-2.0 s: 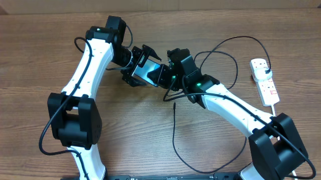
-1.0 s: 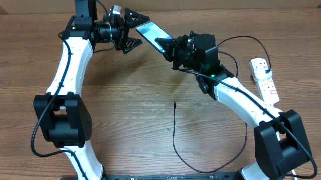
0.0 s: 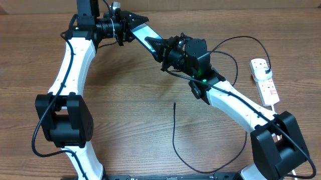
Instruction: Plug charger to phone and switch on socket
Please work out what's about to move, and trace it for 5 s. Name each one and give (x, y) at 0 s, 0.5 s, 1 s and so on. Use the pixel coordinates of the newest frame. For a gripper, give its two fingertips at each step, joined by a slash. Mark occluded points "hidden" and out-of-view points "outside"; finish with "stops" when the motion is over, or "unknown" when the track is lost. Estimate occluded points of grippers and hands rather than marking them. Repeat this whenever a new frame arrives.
blue-screen smartphone: (146, 39) (147, 37) (147, 36) (143, 35) (126, 35) (118, 36) (120, 38) (123, 38) stops
robot's left gripper: (146, 28)/(147, 21) (146, 25)/(146, 25) (146, 25)/(146, 25) (146, 24)/(146, 24) (114, 19)/(114, 19) (118, 22)/(118, 21) (122, 22)/(122, 22) (124, 22)/(124, 22) stops
robot's right gripper: (147, 42)/(147, 42) (146, 41)/(146, 41) (146, 40)/(146, 41) (143, 32)/(141, 55) (146, 33)/(148, 53) (163, 54)/(173, 70) (173, 90)/(193, 101) (169, 100)/(192, 106) (164, 107)/(185, 111) (166, 108)/(185, 112) (168, 110)/(183, 113)

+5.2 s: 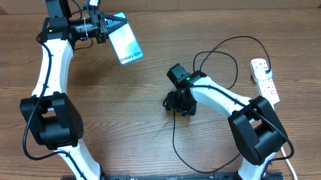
robot's right gripper: (169, 110)/(183, 113) (171, 111)/(182, 114) (171, 110)/(179, 112) (172, 109)/(177, 111) (175, 111)/(180, 112) (173, 107)/(178, 108) (174, 107)/(178, 108) (177, 108)/(180, 109) (177, 108)/(180, 108) (177, 109)/(181, 110) (177, 109)/(178, 110)

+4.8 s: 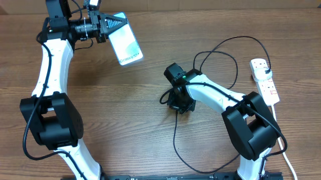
black charger cable plug: (177, 107) (164, 105) (151, 103) (140, 90) (135, 77) (135, 72) (137, 69) (138, 66) stops
robot's left gripper: (126, 23)/(126, 23) (126, 23)/(126, 23) (126, 22)/(126, 22) (126, 20)/(126, 20) (128, 20)/(128, 20) (128, 20)/(128, 20) (129, 20)/(129, 20) (133, 21)/(133, 21) stops
robot's right gripper: (176, 109)/(179, 110) (176, 109)/(176, 109) (148, 109)/(148, 109) (141, 95)/(141, 95) (135, 80)/(135, 80) (139, 72)/(139, 72) (139, 70)/(139, 70) stops

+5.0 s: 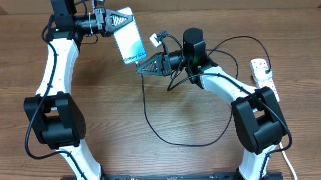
blue-screen smartphone: (129, 36) (129, 36) (129, 36) (128, 36) (124, 36) (119, 35) (119, 35) (127, 53) (132, 74) (131, 86) (125, 89)
black charger cable plug: (138, 65) (138, 65) (137, 64) (137, 64) (133, 64) (128, 64) (129, 64) (135, 79) (137, 96) (135, 106) (129, 107)
robot's left gripper: (133, 20)/(133, 20) (133, 20)/(133, 20) (133, 20)/(133, 20) (132, 20)/(132, 20) (132, 21)/(132, 21) (119, 18)/(119, 18) (120, 18)/(120, 18) (126, 39)/(126, 39) (131, 64)/(132, 64) (131, 74)/(131, 73) (124, 76)/(124, 76)
robot's right gripper: (139, 70)/(139, 70) (138, 69)/(138, 69) (138, 68)/(138, 68) (137, 67)/(137, 67) (137, 66)/(138, 62) (146, 57)/(148, 56) (175, 43)/(181, 53) (187, 41)/(206, 49) (192, 47)/(212, 54) stops

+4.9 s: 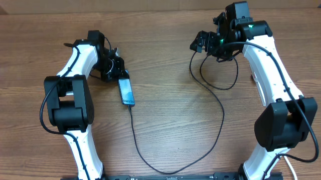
blue-screen smartphone: (125, 89) (125, 89) (128, 91) (131, 90) (134, 90) stops
black charger cable plug: (129, 107) (129, 107) (133, 109) (135, 110) stops
robot's left gripper: (125, 76)/(125, 76) (123, 76)/(123, 76) (126, 79)/(126, 79) (125, 80)/(128, 78) (123, 81)/(131, 77) (122, 82)/(133, 76) (113, 80)/(130, 74) (120, 54)/(143, 53) stops
robot's right gripper: (192, 49)/(212, 54) (192, 49)/(212, 54) (192, 48)/(212, 54) (192, 48)/(212, 54) (192, 48)/(212, 54) (192, 48)/(212, 54) (192, 48)/(212, 54) (235, 26)/(255, 38) (297, 36)/(312, 53) (280, 43)/(290, 59) (283, 52)/(298, 68)

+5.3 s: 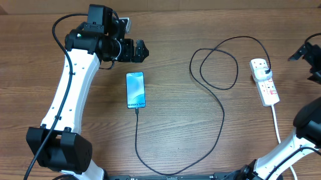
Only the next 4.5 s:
robot's right gripper: (290, 60)/(309, 77) (278, 71)/(297, 88) (275, 78)/(295, 94) (273, 79)/(293, 95) (273, 79)/(293, 93) (271, 81)/(291, 95) (271, 81)/(291, 95) (271, 82)/(290, 96) stops

